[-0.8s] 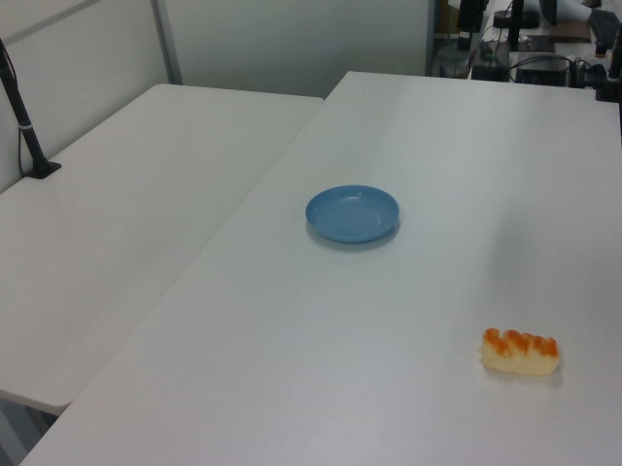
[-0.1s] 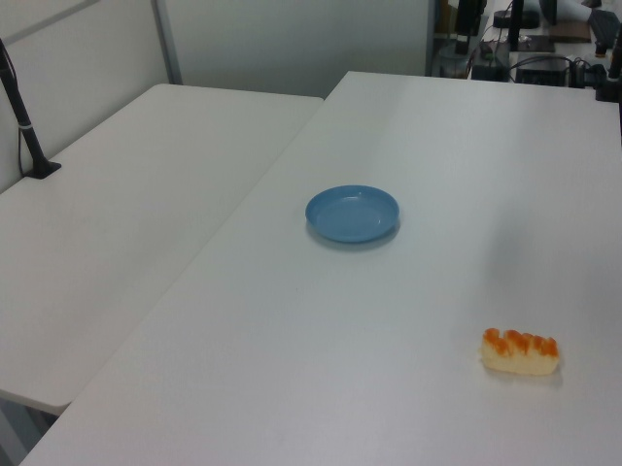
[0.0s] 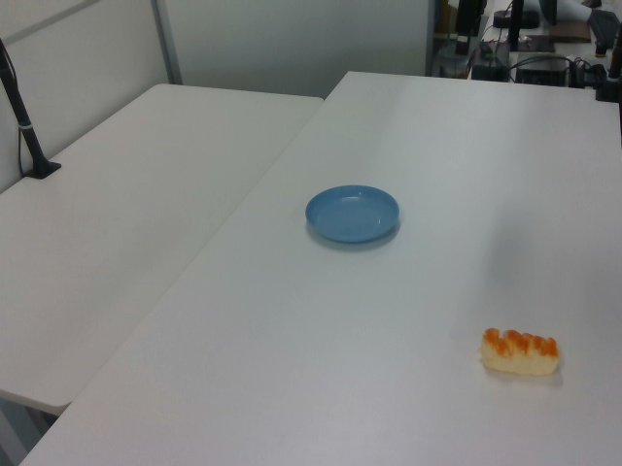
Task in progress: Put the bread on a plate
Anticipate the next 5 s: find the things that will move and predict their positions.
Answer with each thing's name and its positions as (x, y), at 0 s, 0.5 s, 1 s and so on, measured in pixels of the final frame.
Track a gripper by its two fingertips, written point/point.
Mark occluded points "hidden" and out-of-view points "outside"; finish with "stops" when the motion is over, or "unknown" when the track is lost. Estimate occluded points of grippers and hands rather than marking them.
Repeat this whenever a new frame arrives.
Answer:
bread with orange top: (520, 352) (520, 352) (520, 352) (520, 352) (520, 352) (520, 352) (520, 352) (520, 352) (520, 352) (513, 345) (498, 330)
gripper: (472, 36)/(462, 54) (480, 42)/(470, 60) (478, 41)/(468, 60) (477, 44)/(468, 63) (459, 82)/(448, 101) (462, 158)/(454, 184) (485, 224)/(490, 257) (514, 281)/(521, 322) (515, 309)/(516, 351) (523, 331)/(526, 373) (504, 329)/(504, 343)

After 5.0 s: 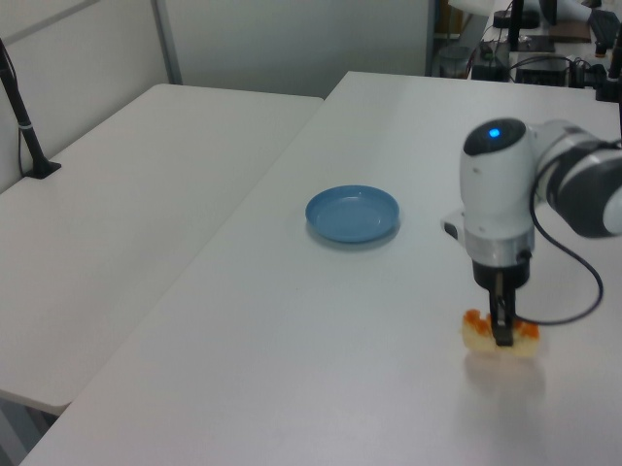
bread with orange top: (501, 334) (435, 206) (412, 136) (388, 145) (366, 162) (355, 188) (348, 204) (338, 211) stops
gripper: (505, 331)/(505, 346) (440, 204)/(436, 213) (417, 134)/(412, 142) (398, 121)/(392, 129) (374, 162)/(367, 170) (362, 183)/(355, 191) (363, 184)/(347, 202) (361, 179)/(344, 198) (366, 141)/(345, 159) (409, 81)/(383, 102) (446, 40)/(426, 62)

